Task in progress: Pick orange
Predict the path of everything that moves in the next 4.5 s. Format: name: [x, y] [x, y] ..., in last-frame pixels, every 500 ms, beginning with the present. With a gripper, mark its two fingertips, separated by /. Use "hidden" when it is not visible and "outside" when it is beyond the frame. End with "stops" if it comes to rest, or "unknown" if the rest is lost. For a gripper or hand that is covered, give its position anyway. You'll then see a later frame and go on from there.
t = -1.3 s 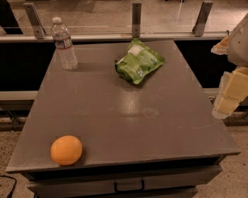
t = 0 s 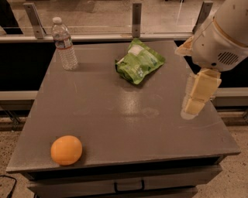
orange: [66, 150] [66, 150] [66, 150] [66, 150] [66, 150] [66, 151] [66, 151] [66, 149] [70, 137] [74, 126]
robot gripper: [176, 52]/[187, 118] [148, 62]/[160, 127] [119, 74]/[131, 140] [95, 89]/[109, 157] [71, 104]/[86, 174] [66, 117]/[78, 172] [61, 130]/[70, 170] [58, 138]/[65, 166] [62, 125]/[69, 153] [65, 114]/[72, 141]

